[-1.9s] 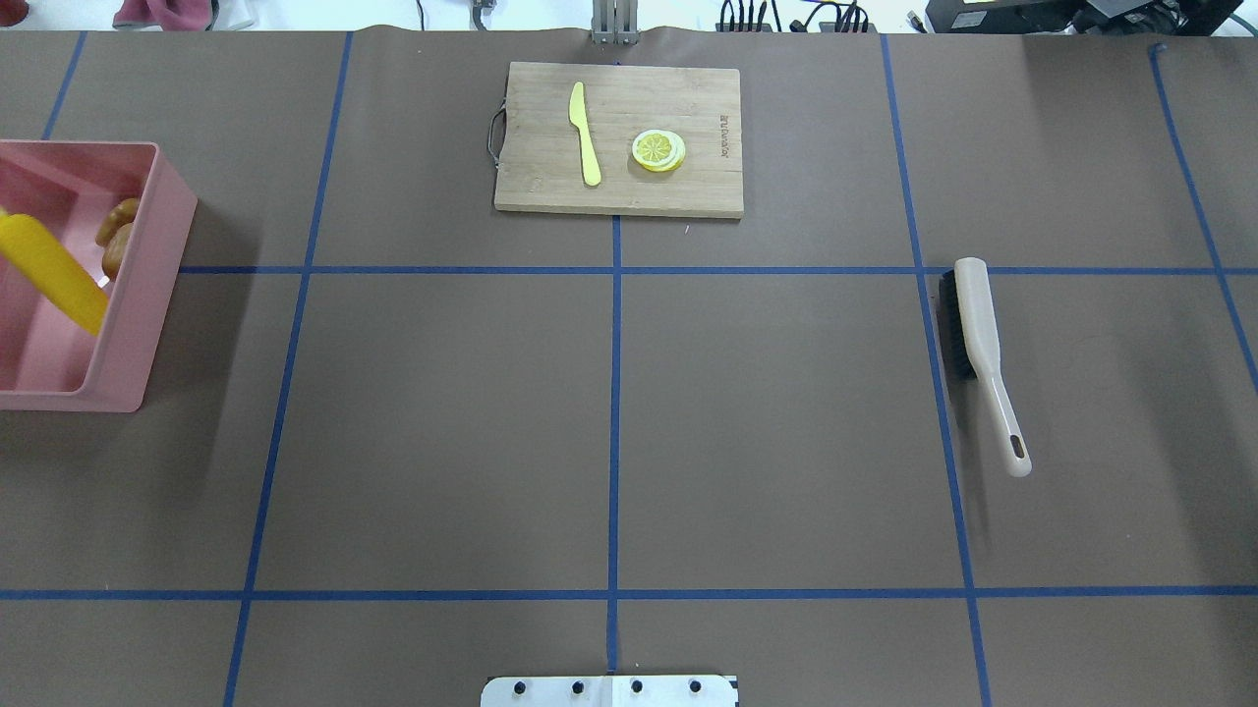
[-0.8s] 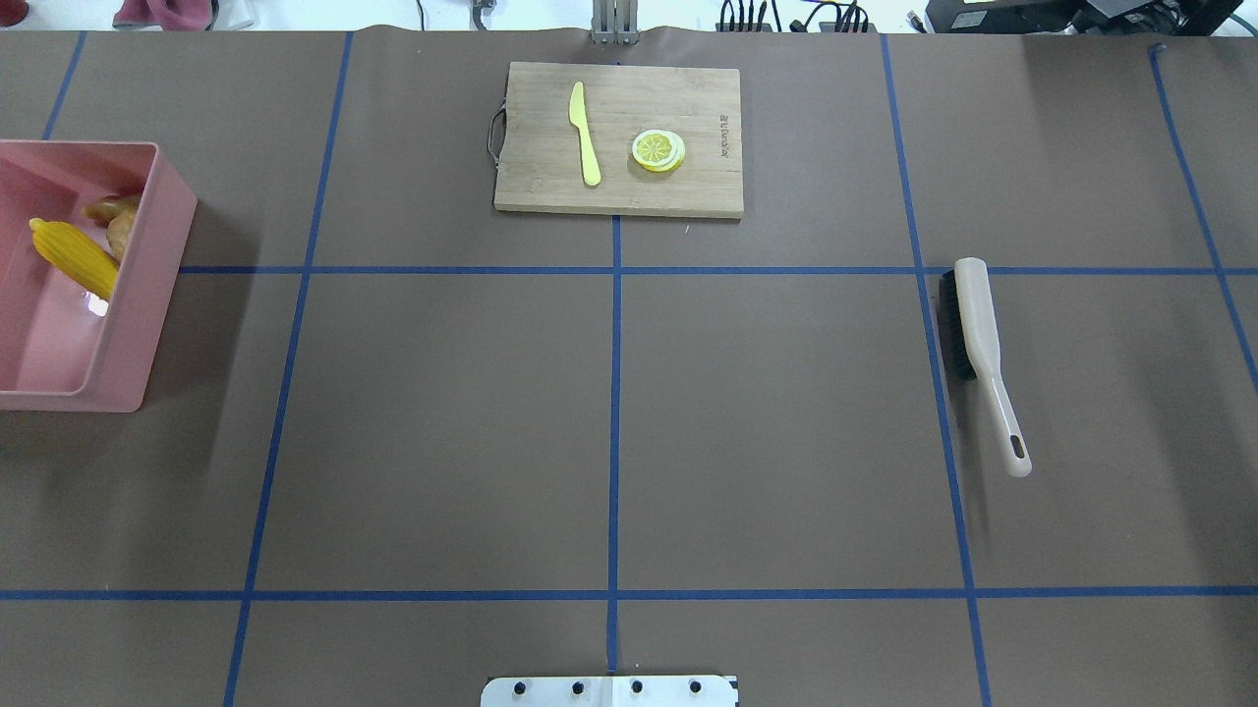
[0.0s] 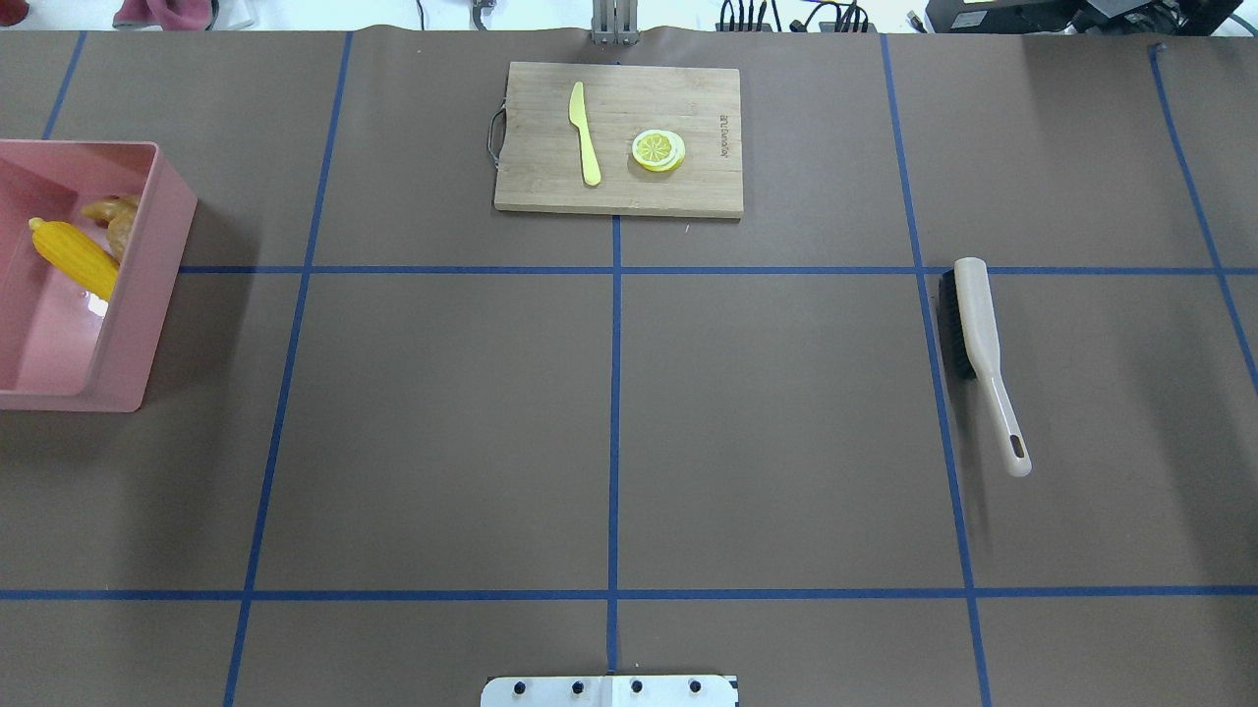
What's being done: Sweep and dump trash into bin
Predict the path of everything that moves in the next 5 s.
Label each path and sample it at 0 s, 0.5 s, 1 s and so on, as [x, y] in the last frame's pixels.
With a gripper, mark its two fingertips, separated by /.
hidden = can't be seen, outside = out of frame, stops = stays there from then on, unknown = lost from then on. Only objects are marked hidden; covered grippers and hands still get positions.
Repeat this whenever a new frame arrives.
white dustpan: hidden hidden [48, 96] [235, 204] [405, 312] [449, 392] [464, 410] [473, 409] [483, 415] stops
robot's left gripper: outside outside outside [140, 211]/[138, 237] [287, 321]/[282, 346] [336, 398]/[331, 422] [355, 404]/[349, 428] [367, 402]/[362, 426] [378, 409]/[373, 432] [383, 399]/[375, 439] [384, 376]/[372, 444]

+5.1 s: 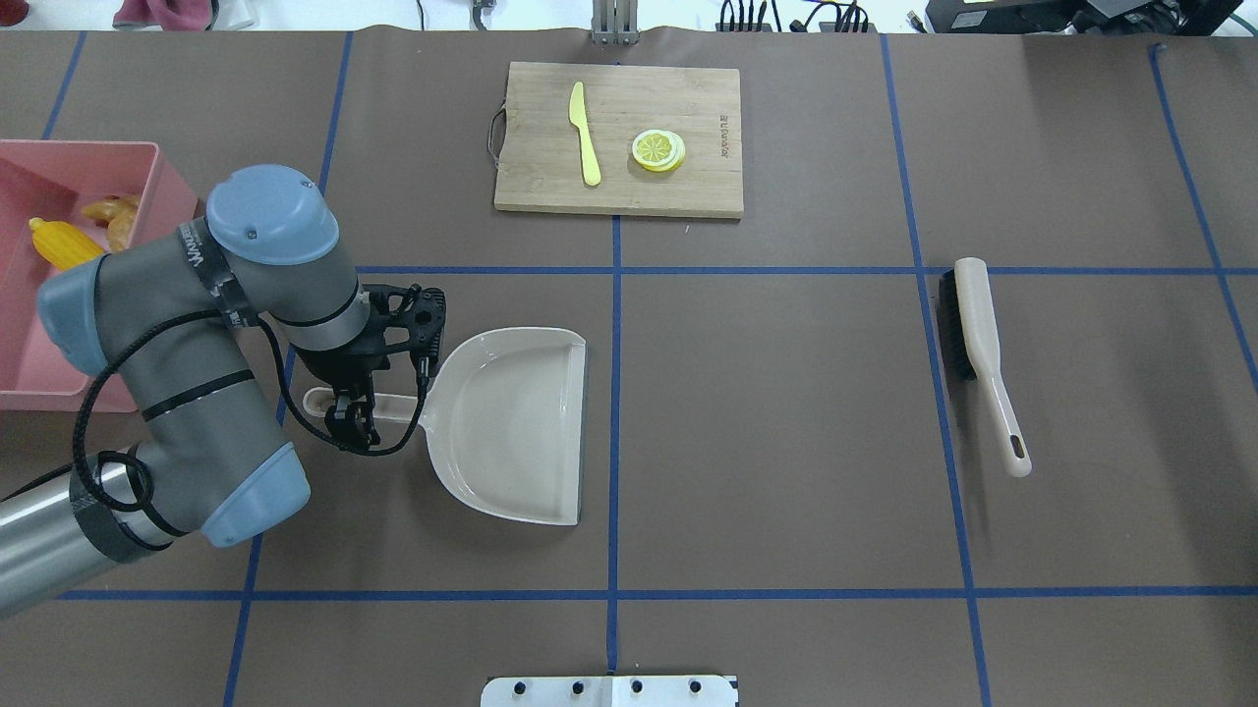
robot's left gripper: [383, 373]/[372, 441] [336, 303]/[341, 372] [193, 181]/[233, 246] [4, 94]/[76, 151] outside outside outside outside outside outside outside

